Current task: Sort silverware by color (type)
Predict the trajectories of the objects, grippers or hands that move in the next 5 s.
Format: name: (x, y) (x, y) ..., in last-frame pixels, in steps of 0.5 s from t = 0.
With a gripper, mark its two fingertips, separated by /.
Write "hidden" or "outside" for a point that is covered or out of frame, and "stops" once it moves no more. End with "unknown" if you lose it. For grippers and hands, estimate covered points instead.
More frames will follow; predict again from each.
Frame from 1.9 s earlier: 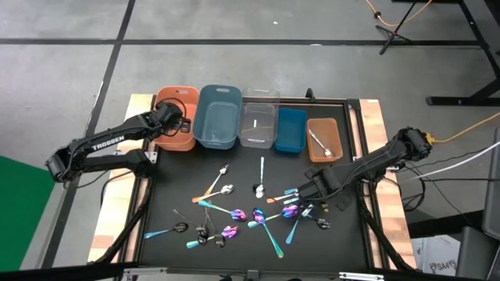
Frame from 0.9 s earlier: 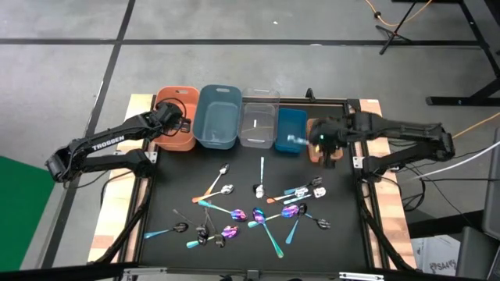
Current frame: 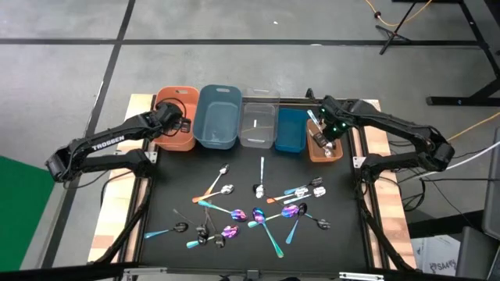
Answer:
robot's left gripper: (173, 118)/(177, 119) (176, 114)/(179, 115) (184, 104)/(187, 105) (206, 119)/(208, 121) (213, 139)/(214, 142) (219, 151)/(221, 153) (233, 154)/(234, 157) (232, 157)/(234, 160) (222, 168)/(224, 171) (218, 170)/(221, 173) (219, 175)/(221, 178)
robot's right gripper: (325, 139)/(325, 139) (325, 144)/(325, 144) (324, 144)/(327, 142) (324, 144)/(327, 142) (324, 144)/(327, 142) (324, 144)/(326, 142) (324, 139)/(327, 137) (312, 145)/(313, 142) (298, 164)/(298, 160) (295, 174)/(295, 171) (295, 173)/(295, 169)

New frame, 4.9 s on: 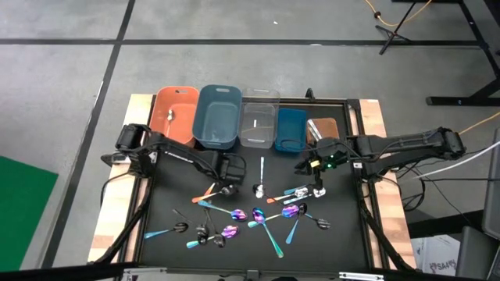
orange-handled silver spoon: (217, 180) (217, 180) (216, 179) (216, 179) (218, 174) (216, 151) (204, 130) (180, 113) (174, 118) (173, 123) (173, 124)
robot's left gripper: (219, 175)/(221, 178) (220, 176)/(221, 178) (220, 176)/(220, 176) (221, 176)/(221, 176) (226, 171)/(226, 171) (223, 154)/(223, 154) (208, 118)/(208, 118) (175, 104)/(175, 104) (176, 115)/(176, 115) (174, 122)/(174, 122) (176, 119)/(176, 119)

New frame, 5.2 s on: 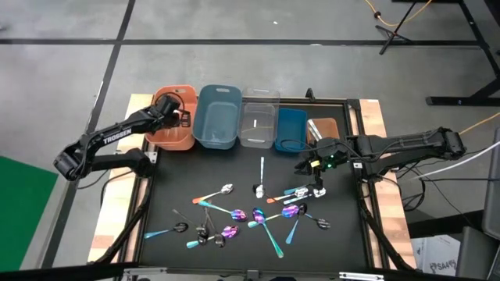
robot's left gripper: (175, 119)/(177, 119) (178, 116)/(180, 116) (180, 108)/(183, 108) (199, 117)/(201, 118) (218, 143)/(218, 146) (231, 181)/(231, 184) (243, 214)/(242, 217) (233, 212)/(232, 215) (228, 208)/(227, 212) stops

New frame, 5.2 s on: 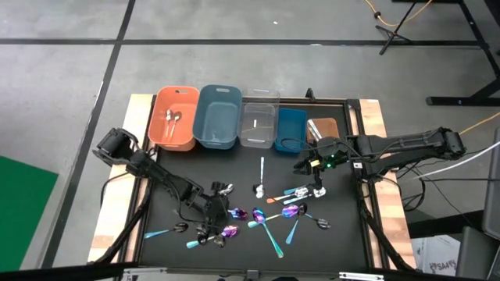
iridescent spoon: (224, 210) (225, 208) (230, 201) (232, 164) (228, 124) (219, 106) (220, 110) (221, 115) (220, 117) stops
robot's left gripper: (228, 209)/(227, 211) (228, 208)/(228, 208) (237, 201)/(237, 202) (243, 160)/(243, 160) (236, 113)/(236, 113) (223, 101)/(223, 101) (223, 106)/(224, 106) (222, 111)/(223, 112) stops

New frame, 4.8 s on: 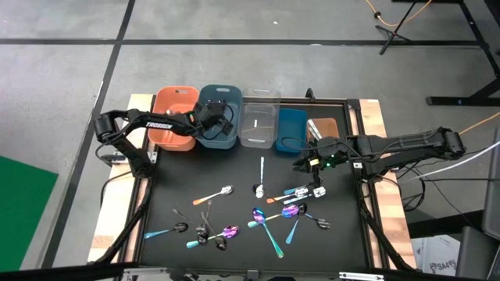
robot's left gripper: (222, 112)/(224, 113) (222, 112)/(224, 113) (222, 111)/(224, 113) (223, 105)/(225, 107) (231, 121)/(232, 123) (234, 146)/(234, 149) (233, 152)/(234, 155) stops
robot's right gripper: (293, 169)/(293, 166) (293, 169)/(293, 166) (293, 169)/(293, 166) (293, 169)/(293, 166) (293, 175)/(293, 171) (298, 201)/(296, 197) (302, 222)/(300, 218) (301, 226)/(299, 222) stops

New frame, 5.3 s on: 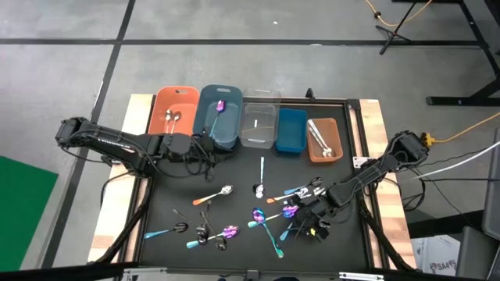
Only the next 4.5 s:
blue-handled black spoon: (294, 222) (294, 222) (294, 222) (295, 221) (295, 221) (296, 220) (288, 191) (288, 160) (292, 129) (293, 123)
robot's right gripper: (296, 229)/(294, 225) (296, 222)/(293, 218) (296, 222)/(293, 218) (295, 221)/(295, 221) (295, 221)/(295, 221) (294, 220)/(294, 220) (286, 195)/(285, 194) (280, 152)/(280, 152) (290, 123)/(290, 123) (293, 122)/(293, 122)

